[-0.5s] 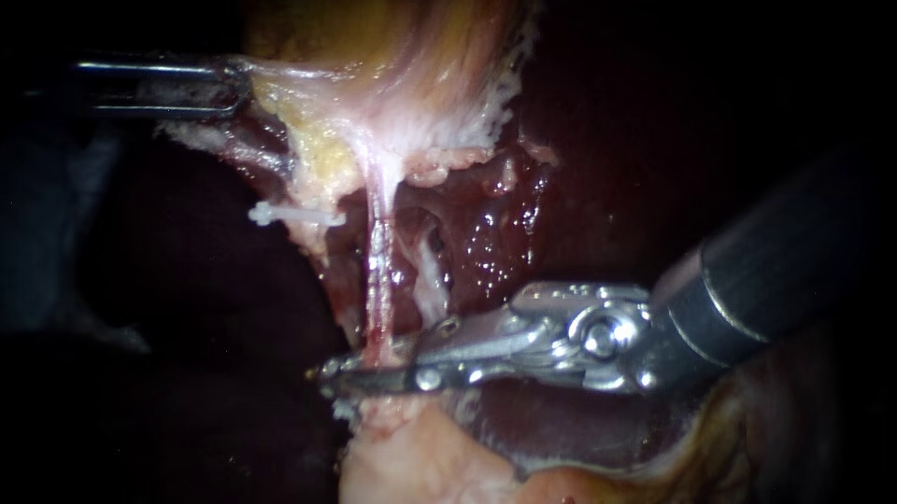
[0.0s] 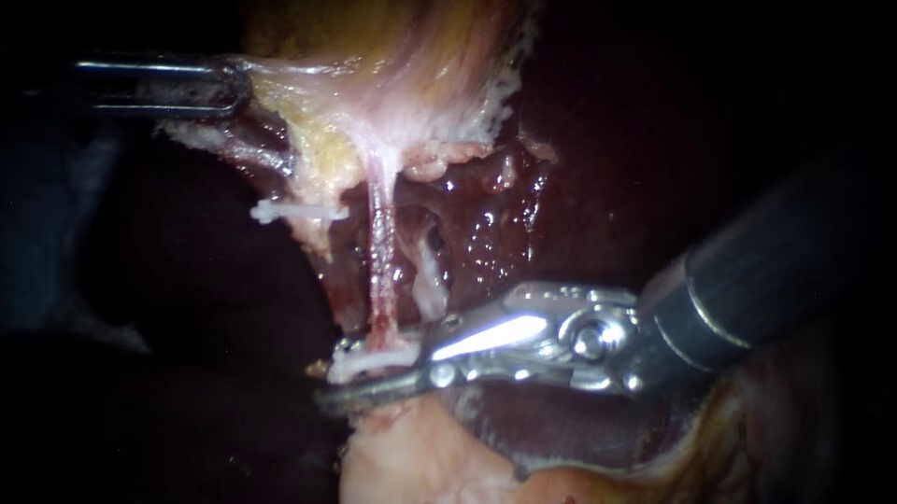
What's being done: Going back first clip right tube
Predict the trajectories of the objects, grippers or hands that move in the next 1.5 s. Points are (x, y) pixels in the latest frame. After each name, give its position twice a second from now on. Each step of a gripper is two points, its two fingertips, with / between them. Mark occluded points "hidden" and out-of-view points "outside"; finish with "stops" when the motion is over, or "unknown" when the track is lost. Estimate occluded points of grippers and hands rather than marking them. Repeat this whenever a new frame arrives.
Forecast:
white surgical clip: (374, 361) (387, 343) stops
right gripper: (341, 346)/(317, 400) (404, 304)/(378, 372) (477, 275)/(466, 355) (523, 260)/(523, 346)

